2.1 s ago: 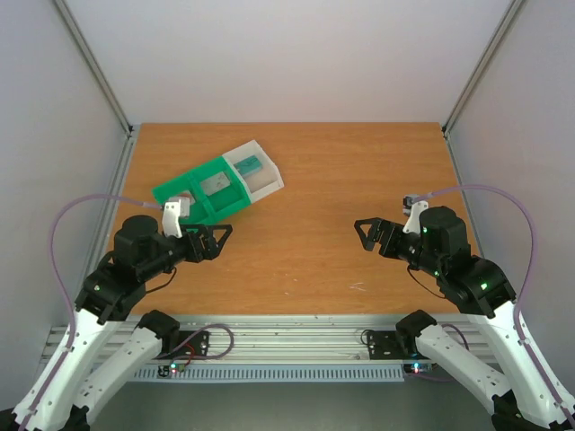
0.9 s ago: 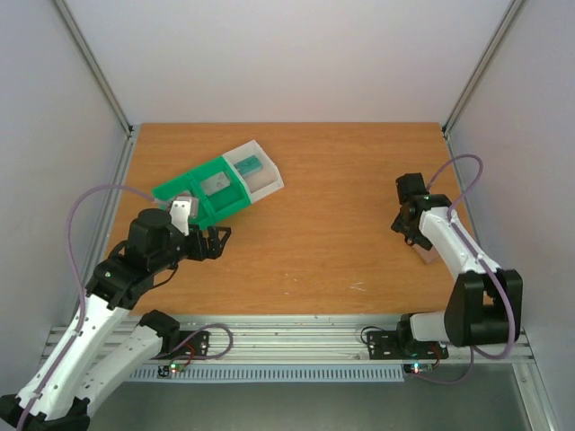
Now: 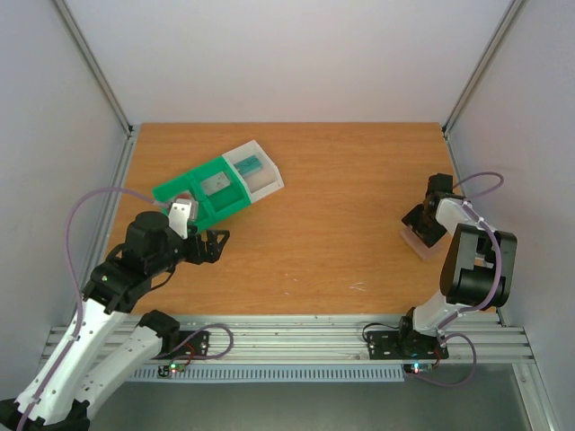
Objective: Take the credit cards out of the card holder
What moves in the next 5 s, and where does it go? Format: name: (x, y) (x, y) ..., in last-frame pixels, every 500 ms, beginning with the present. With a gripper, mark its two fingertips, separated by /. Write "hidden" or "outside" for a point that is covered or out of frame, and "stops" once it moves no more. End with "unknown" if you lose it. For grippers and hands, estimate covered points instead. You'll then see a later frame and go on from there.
pink card holder: (422, 240) (392, 233) (347, 243) (325, 258) (324, 258) (323, 259) (316, 260) (313, 260) stops
robot's left gripper: (197, 228)/(228, 233) (199, 228)/(230, 235) (198, 228)/(229, 235) (196, 230)/(227, 236) (203, 237)/(230, 240) (216, 243)/(238, 243) (220, 249)/(241, 248) (223, 250)/(244, 248) (222, 250)/(242, 248) (219, 249)/(241, 247) (217, 249)/(240, 247)
robot's right gripper: (408, 225)/(423, 240) (379, 220)/(395, 233) (333, 232)/(350, 240) (311, 248)/(333, 251) (304, 241)/(333, 239) (306, 249)/(334, 247) (304, 266)/(327, 266) (313, 255)/(327, 255) (309, 253)/(320, 254) (311, 257)/(322, 257) (315, 257)/(316, 257)

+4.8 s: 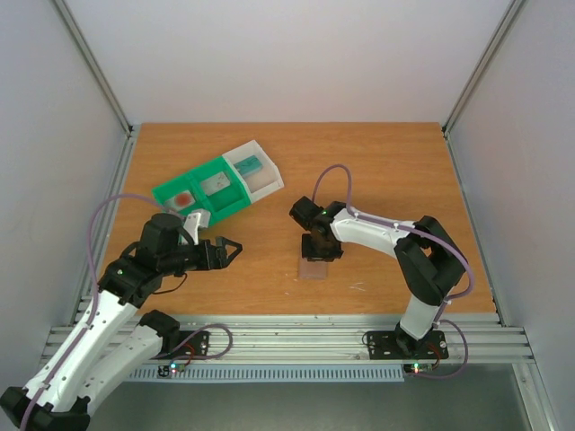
pink card holder: (313, 260) (311, 261) (296, 259) (274, 254) (266, 257) (272, 268) (284, 272) stops
robot's left gripper: (218, 249)/(241, 247) (218, 250)/(241, 248) (224, 255)/(245, 250) (244, 253)/(257, 245) (254, 249)/(255, 248) (254, 258)/(259, 254) (249, 265)/(265, 256) (250, 264)/(266, 256) (252, 266)/(266, 259) (257, 264)/(270, 257) (264, 262)/(275, 255)
robot's right gripper: (313, 257)/(320, 257) (315, 257)/(315, 257) (300, 253)/(300, 253) (277, 246)/(277, 246) (271, 249)/(271, 249) (284, 259)/(284, 259) (300, 262)/(300, 262) (287, 259)/(287, 259) (300, 260)/(300, 260) (313, 268)/(313, 268) (316, 267)/(316, 267)

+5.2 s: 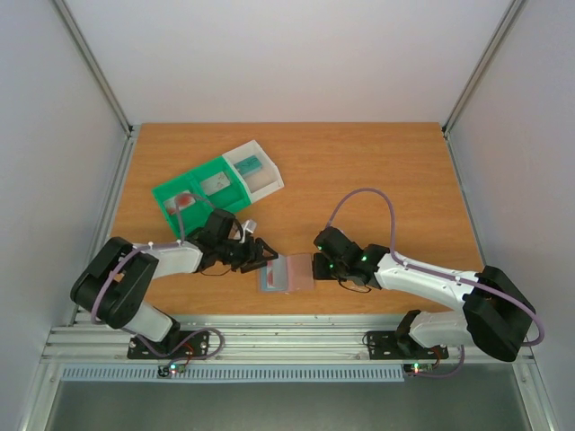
robot's left gripper: (267, 263)/(278, 256) (284, 265)/(292, 261) (298, 262)/(306, 257) (297, 262)/(305, 257) (279, 259)/(290, 255) (267, 268)/(274, 266) (261, 273)/(266, 272) stops
robot's right gripper: (318, 265)/(318, 265) (319, 262)/(322, 262) (307, 263)/(315, 262) (289, 270)/(295, 270) (294, 275)/(300, 274) (294, 274)/(300, 274) (294, 275)/(300, 275) (285, 268)/(292, 268) (283, 270)/(289, 271) (283, 270)/(287, 271) (289, 271)/(292, 271)

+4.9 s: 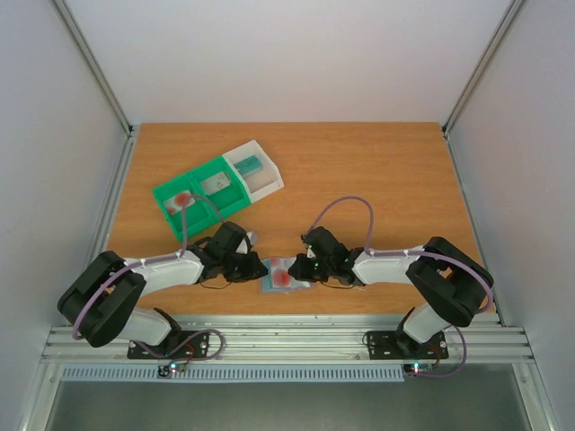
white card with red circles: (280, 273) (280, 273) (281, 273) (286, 272) (287, 272) (291, 271) (298, 271) (302, 270) (299, 272) (293, 279) (291, 275)
robot's left gripper: (263, 272)/(267, 271) (263, 272)/(267, 271) (264, 272)/(268, 271) (265, 271)/(268, 270) (265, 271)/(269, 270) (265, 271)/(269, 270) (265, 271)/(272, 269) (262, 262)/(274, 259) (265, 262)/(277, 263) (271, 269)/(276, 271) (275, 271)/(275, 271)
robot's right gripper: (289, 271)/(291, 271) (283, 271)/(288, 271) (288, 268)/(289, 268) (294, 268)/(295, 268) (294, 268)/(294, 268) (298, 267)/(298, 267) (306, 266)/(306, 266) (308, 263)/(308, 263) (304, 264)/(304, 264) (300, 272)/(300, 272) (300, 272)/(300, 272)

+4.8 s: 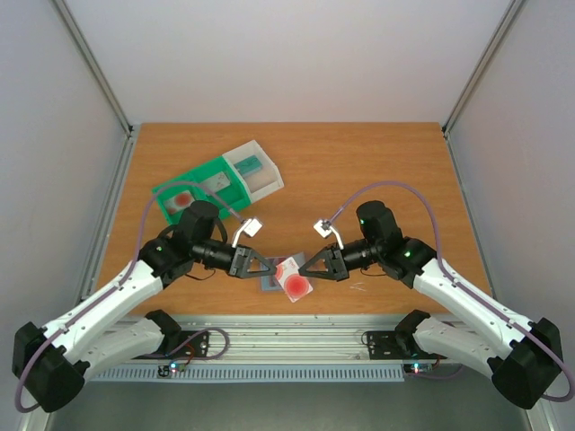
white card with red circles: (293, 279) (288, 267) (267, 239) hidden (183, 200) (183, 200) hidden hidden hidden hidden hidden
robot's left gripper: (275, 271)/(275, 271) (274, 265)/(274, 265) (258, 237)/(258, 237) (210, 210)/(210, 210) (166, 198)/(166, 198) (174, 198)/(174, 198) (180, 197)/(180, 197) (182, 197)/(182, 197) (181, 194)/(181, 194) (178, 196)/(180, 195) (175, 200)/(182, 196)
robot's right gripper: (300, 272)/(300, 272) (300, 269)/(304, 263) (311, 259)/(327, 248) (315, 258)/(331, 249) (310, 257)/(328, 250) stops

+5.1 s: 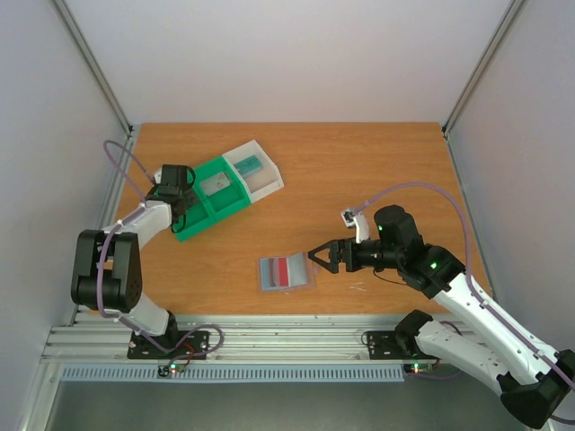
robot's left gripper: (174, 201)/(184, 195) (173, 207)/(196, 192) (208, 227)/(228, 217) (241, 249)/(256, 243) (249, 259)/(261, 252) (252, 257)/(263, 248) (254, 257)/(265, 248) (266, 258)/(275, 251) (275, 262)/(283, 256) stops
robot's right gripper: (310, 255)/(330, 249) (310, 255)/(331, 251) (302, 253)/(316, 254) (286, 266)/(295, 267) (282, 269)/(288, 270) (285, 269)/(287, 269) (288, 270)/(288, 270) (288, 270)/(288, 270) (288, 270)/(288, 270) (287, 269)/(290, 269) (296, 266)/(300, 266)

